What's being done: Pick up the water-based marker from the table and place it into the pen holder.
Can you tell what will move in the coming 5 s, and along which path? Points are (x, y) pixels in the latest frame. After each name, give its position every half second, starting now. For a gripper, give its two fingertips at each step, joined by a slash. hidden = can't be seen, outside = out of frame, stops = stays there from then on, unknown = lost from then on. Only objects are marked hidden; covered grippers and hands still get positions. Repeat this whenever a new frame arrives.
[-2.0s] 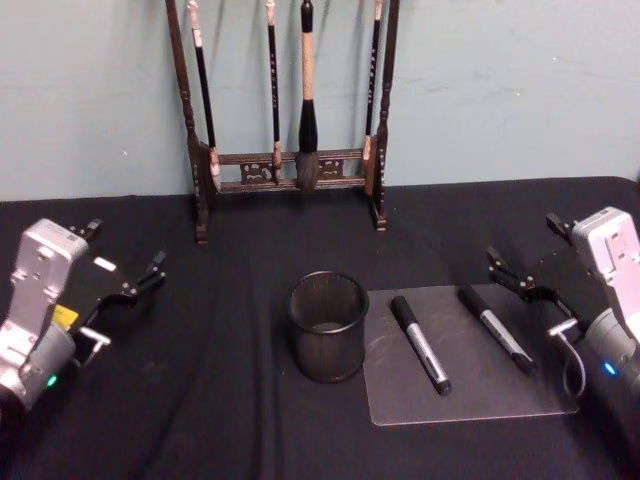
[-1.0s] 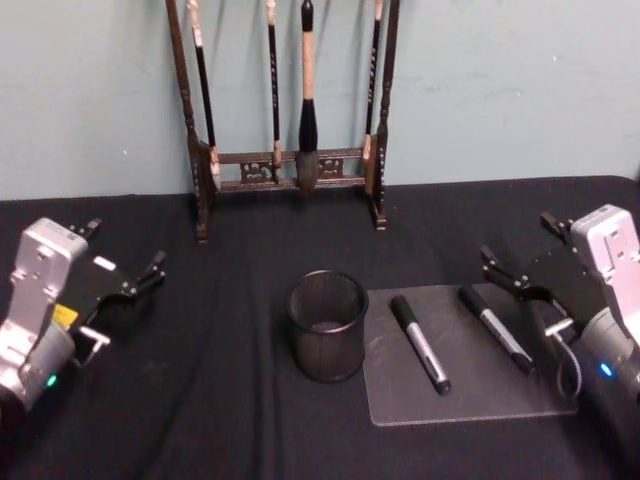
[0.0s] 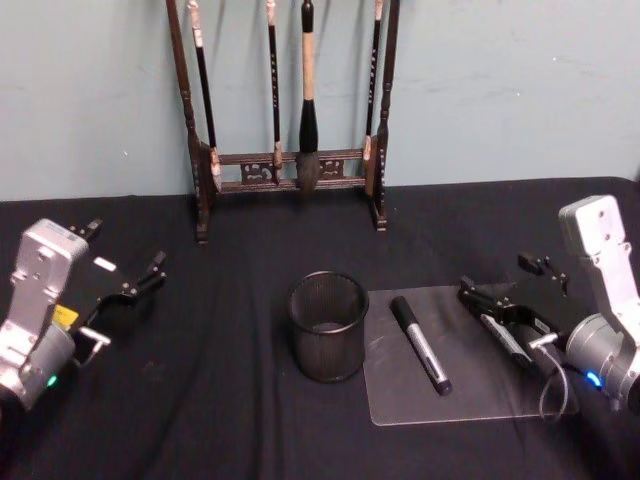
black and silver marker: (497, 330) (497, 330) (497, 330) (497, 330) (497, 330) (497, 330) (497, 330) (497, 330) (496, 328) (495, 327) (485, 301)
robot's right gripper: (468, 284)/(524, 260) (465, 306)/(518, 284) (459, 317)/(510, 295) (458, 320)/(509, 297) (459, 320)/(510, 298) (458, 323)/(509, 301) (458, 323)/(509, 302) (466, 318)/(499, 304) (478, 314)/(490, 309) (477, 310)/(488, 305) (469, 285)/(481, 279)

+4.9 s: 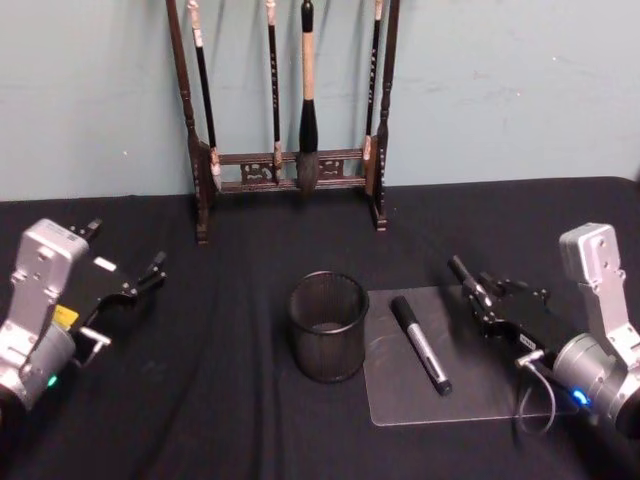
black and silver marker: (487, 303) (479, 294) (439, 251) (401, 234) (364, 230) (339, 234) (318, 240) (308, 244) (329, 295) (337, 321) (328, 314)
robot's right gripper: (471, 287)/(482, 282) (458, 275)/(470, 269) (417, 229)/(429, 221) (376, 212)/(387, 204) (339, 208)/(349, 200) (307, 214)/(318, 205) (290, 225)/(300, 215) (283, 229)/(293, 219) (281, 230)/(296, 216) (270, 239)/(305, 206) (281, 244)/(326, 202)

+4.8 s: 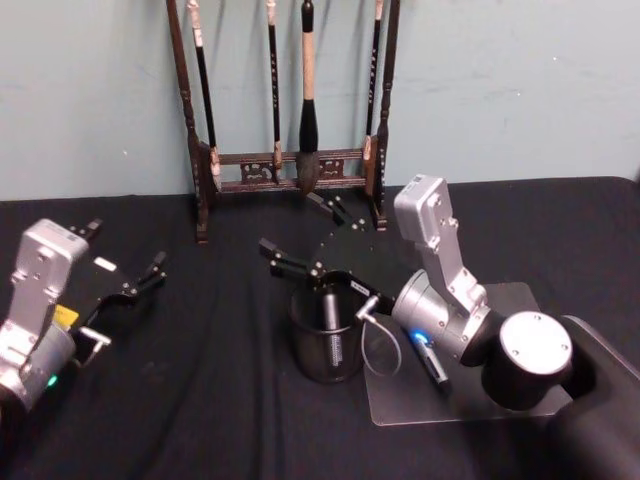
robot's right gripper: (268, 245)/(312, 202) (304, 241)/(351, 202) (358, 234)/(411, 205) (396, 247)/(453, 221) (406, 278)/(461, 255) (399, 306)/(453, 284) (391, 316)/(443, 294) (387, 323)/(437, 300) (384, 330)/(433, 306) stops

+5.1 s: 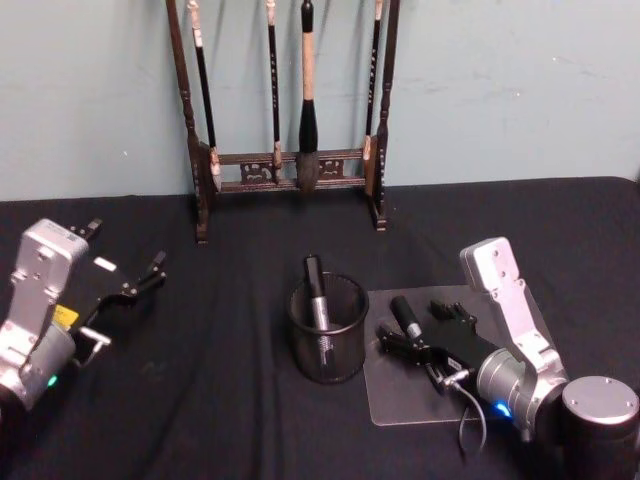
black and silver marker: (421, 345) (421, 345) (421, 344) (421, 339) (415, 328) (416, 306) (423, 286) (427, 263) (423, 242) (396, 230) (361, 230)
robot's right gripper: (386, 331)/(435, 308) (390, 328)/(431, 309) (404, 322)/(419, 315) (405, 322)/(418, 316) (393, 312)/(405, 305) (393, 289)/(406, 281) (401, 268)/(414, 260) (402, 242)/(416, 234) (404, 219)/(418, 211) (368, 209)/(381, 200) (334, 210)/(347, 200)

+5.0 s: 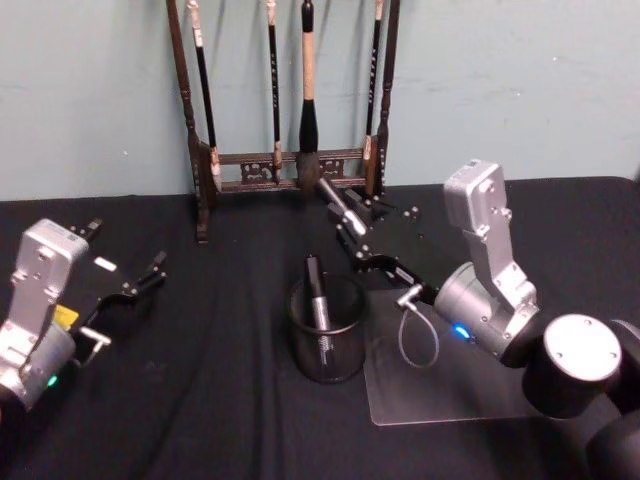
black and silver marker: (361, 230) (341, 230) (329, 267) (316, 304) (310, 324) (311, 318) (313, 313) stops
robot's right gripper: (334, 210)/(347, 200) (314, 211)/(326, 201) (298, 217)/(310, 206) (293, 217)/(304, 207) (282, 224)/(311, 198) (274, 233)/(321, 191) (297, 227)/(346, 188) (335, 228)/(388, 195) (364, 225)/(420, 196) (385, 241)/(442, 216) (393, 260)/(448, 239)

